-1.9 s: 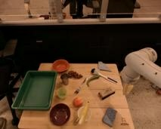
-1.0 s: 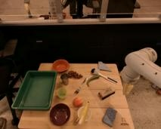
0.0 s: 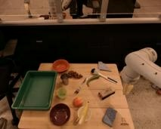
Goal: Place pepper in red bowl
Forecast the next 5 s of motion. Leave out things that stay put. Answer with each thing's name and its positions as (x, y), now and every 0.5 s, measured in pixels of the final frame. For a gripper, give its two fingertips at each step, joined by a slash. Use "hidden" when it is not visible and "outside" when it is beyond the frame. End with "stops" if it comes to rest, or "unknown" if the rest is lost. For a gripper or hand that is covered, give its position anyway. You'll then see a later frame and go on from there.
robot's right gripper: (124, 94)/(120, 76) (124, 94)/(120, 76) (124, 94)/(120, 76) (118, 90)/(112, 74) (113, 90)/(107, 74) (108, 88)/(101, 73) (108, 88)/(101, 73) (104, 88)/(97, 72) (98, 87)/(91, 73) (96, 87)/(89, 74) (96, 87)/(88, 75)

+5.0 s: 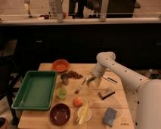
green chili pepper: (92, 79) (92, 79) (92, 79) (92, 79) (92, 80) (92, 81) (91, 80) (87, 76) (81, 72) (80, 72) (76, 69)
robot's right gripper: (96, 87)/(88, 75) (97, 86)/(89, 75) (97, 86)/(89, 75) (98, 86)/(90, 76) (97, 84)/(92, 78) (95, 81)/(94, 81) (93, 79)/(93, 78) (90, 75)/(90, 74) (84, 71)/(83, 70) (82, 70)/(82, 70) (82, 70)/(81, 69)

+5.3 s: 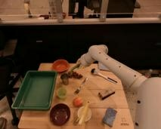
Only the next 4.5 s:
green chili pepper: (74, 68) (70, 66) (65, 64) (62, 63) (59, 63) (57, 63) (56, 64) (56, 64) stops
robot's right gripper: (78, 67)/(78, 66) (73, 64)/(73, 64) (68, 63)/(68, 62) (64, 62)/(64, 61) (62, 62)/(62, 61) (59, 62)/(59, 61) (58, 63)/(58, 62) (59, 65)/(58, 62) (60, 69)/(58, 58) (60, 70)/(58, 57)

